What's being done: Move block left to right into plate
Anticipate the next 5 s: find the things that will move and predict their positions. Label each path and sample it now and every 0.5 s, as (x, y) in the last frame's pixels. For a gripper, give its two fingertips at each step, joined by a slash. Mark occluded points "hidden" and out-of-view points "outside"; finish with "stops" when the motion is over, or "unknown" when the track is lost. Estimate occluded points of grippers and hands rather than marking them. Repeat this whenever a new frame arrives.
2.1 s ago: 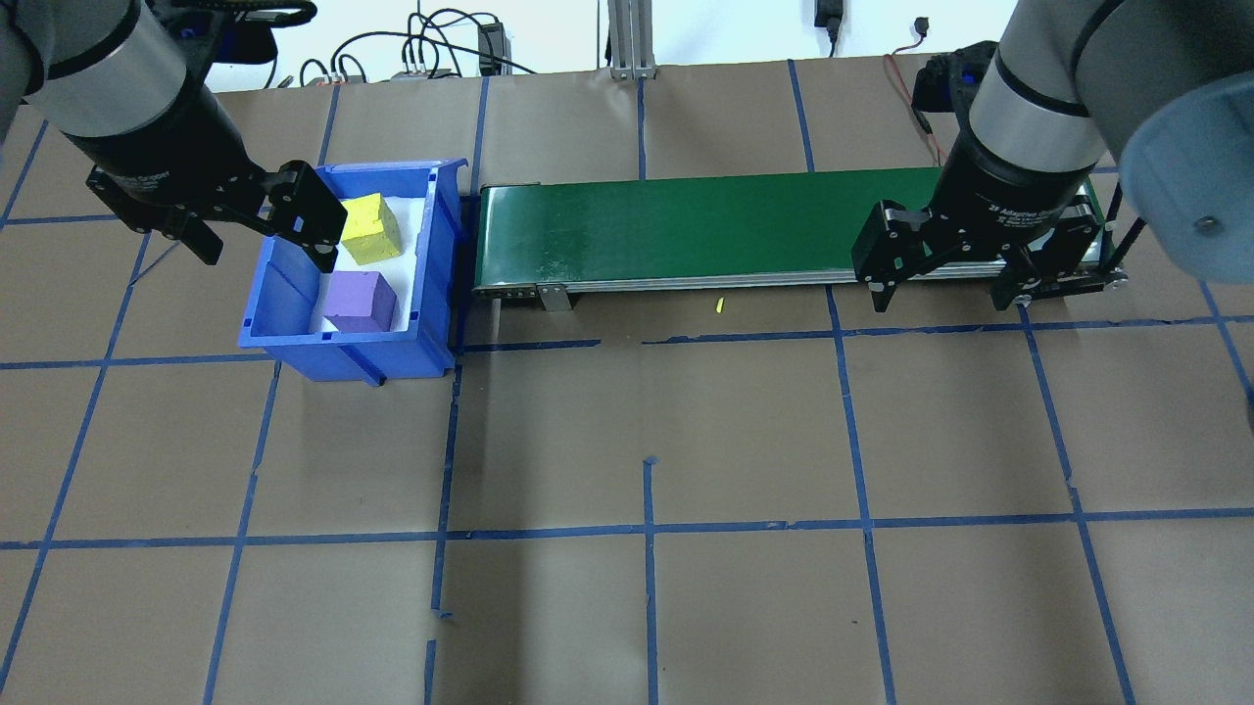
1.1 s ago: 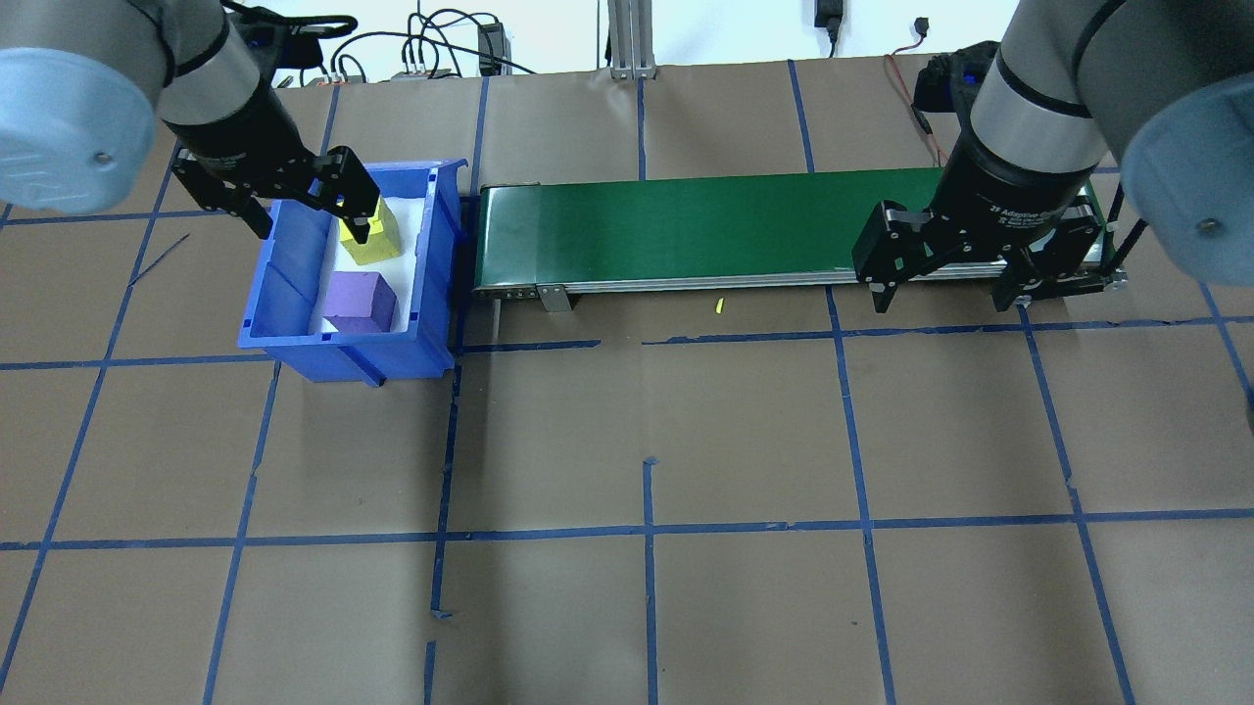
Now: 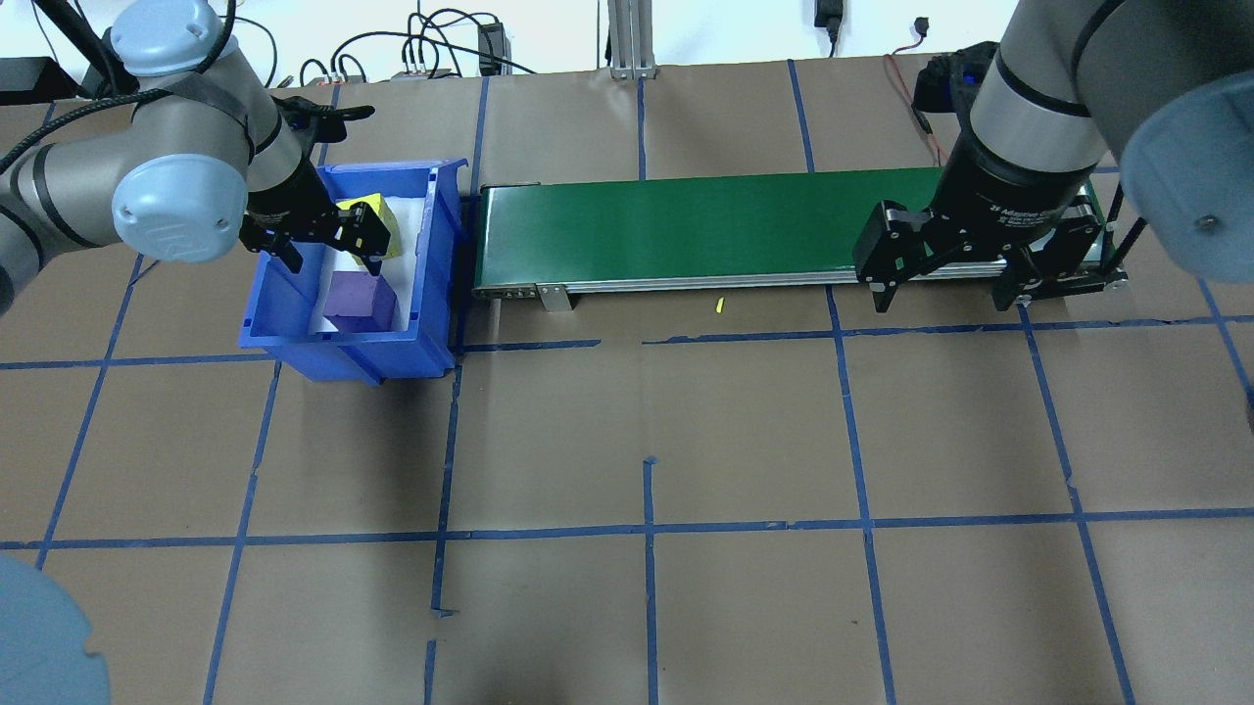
purple block: (359, 302) (359, 302) (359, 302) (347, 278) (342, 214) (443, 191) (511, 205) (536, 218) (556, 222) (578, 221) (607, 221)
robot's left gripper: (300, 264)/(374, 267) (319, 271)/(387, 274) (349, 295)/(382, 297) (337, 278)/(370, 279) (309, 207)/(346, 206) (439, 183)/(476, 182) (504, 201)/(540, 201) (495, 211)/(563, 212) (481, 192)/(553, 192) (375, 164)/(451, 159) (329, 188)/(400, 176)
robot's right gripper: (883, 302)/(994, 302) (883, 302)/(994, 302) (882, 303)/(994, 302) (882, 302)/(994, 302) (882, 303)/(993, 303) (881, 303)/(993, 303) (882, 303)/(994, 303) (882, 303)/(994, 303) (877, 288)/(983, 288) (817, 241)/(906, 249) (764, 186)/(838, 203)

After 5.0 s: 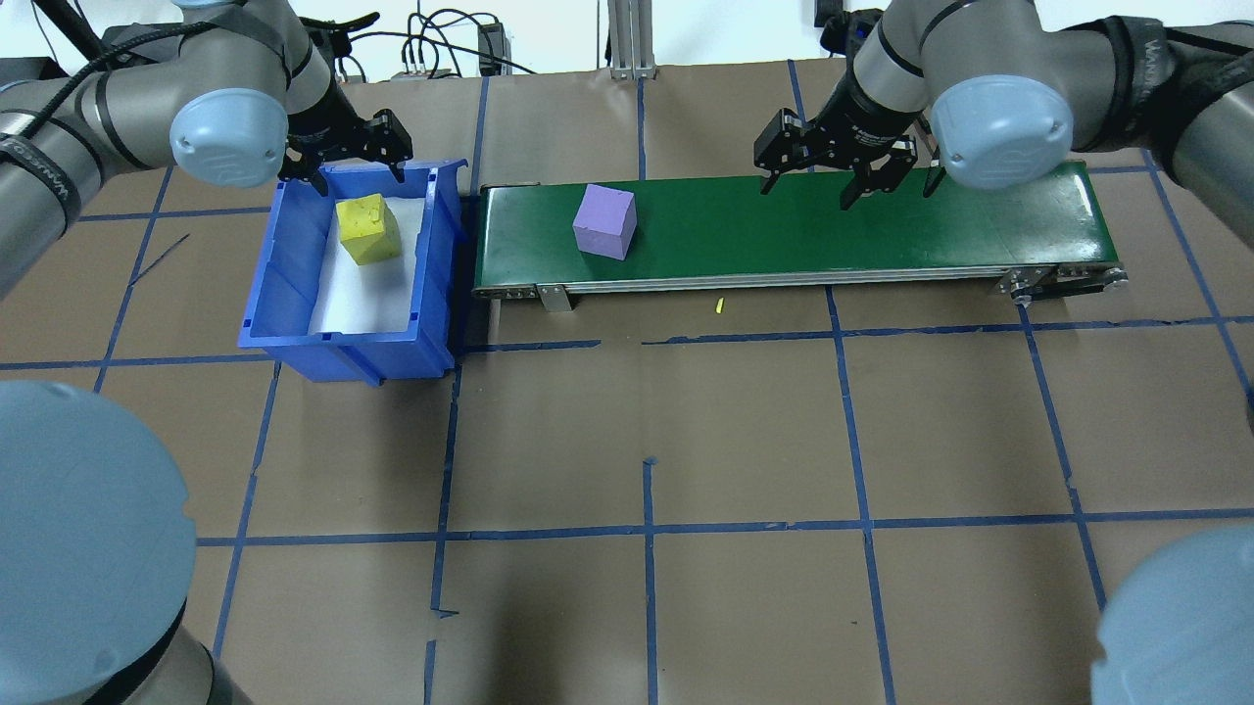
purple block: (605, 221) (629, 220) (656, 218) (682, 217) (709, 217) (736, 215) (763, 216) (799, 213) (911, 191) (1142, 208) hidden
yellow block: (368, 229) (368, 229) (368, 229) (368, 229) (370, 227) (368, 218) (346, 180) (416, 184) (500, 204) (542, 216) (543, 219)
robot's left gripper: (328, 186)/(399, 174) (340, 207)/(405, 192) (336, 220)/(402, 204) (332, 212)/(397, 196) (354, 229)/(396, 218) (358, 218)/(385, 212) (330, 179)/(361, 172) (400, 181)/(433, 178) (487, 198)/(519, 198) (523, 205)/(566, 208) (502, 207)/(571, 209)
robot's right gripper: (766, 188)/(841, 204) (736, 176)/(802, 198) (731, 185)/(795, 208) (732, 192)/(795, 221) (733, 189)/(794, 223) (732, 188)/(794, 222) (732, 188)/(792, 221) (767, 221)/(795, 229) (887, 197)/(915, 193) (1169, 245)/(1198, 231) outside

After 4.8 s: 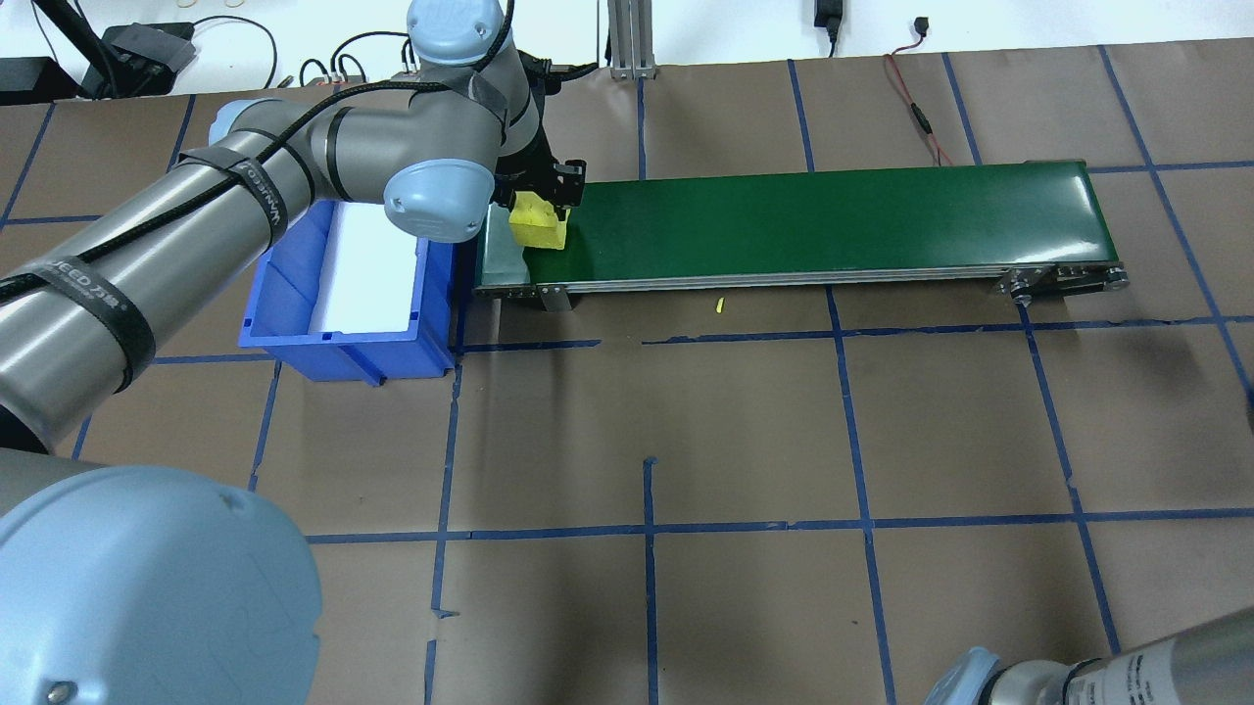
yellow block: (539, 219) (551, 219) (573, 218) (598, 217) (624, 215) (648, 215) (673, 214) (697, 213) (722, 213) (746, 211) (772, 211)
robot's left gripper: (507, 207)/(573, 210) (483, 189)/(556, 191) (382, 195)/(474, 194) (260, 238)/(368, 241) (247, 268)/(353, 270) (224, 250)/(334, 251) stops
robot's right gripper: outside outside outside (1156, 307)/(1237, 294) (971, 229)/(1047, 232) (817, 202)/(885, 223) (765, 199)/(828, 226) (756, 202)/(818, 231) (752, 189)/(812, 220) (753, 185)/(813, 214) (761, 190)/(822, 214)

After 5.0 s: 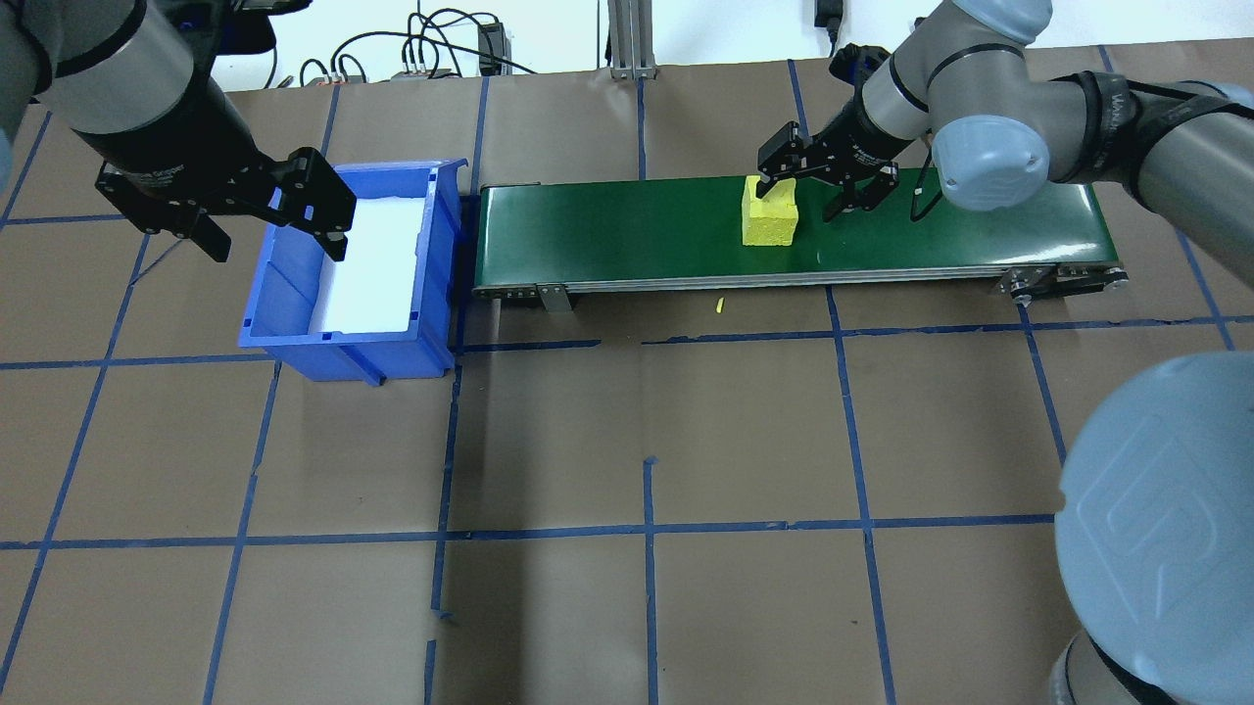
yellow block: (770, 211) (797, 211) (844, 217) (962, 223) (1211, 296) hidden hidden hidden hidden hidden hidden
robot's right gripper: (760, 190)/(822, 214) (772, 197)/(825, 214) (821, 229)/(851, 231) (932, 231)/(958, 224) (1210, 331)/(1228, 325) outside outside outside outside outside (1109, 284)/(1208, 274)

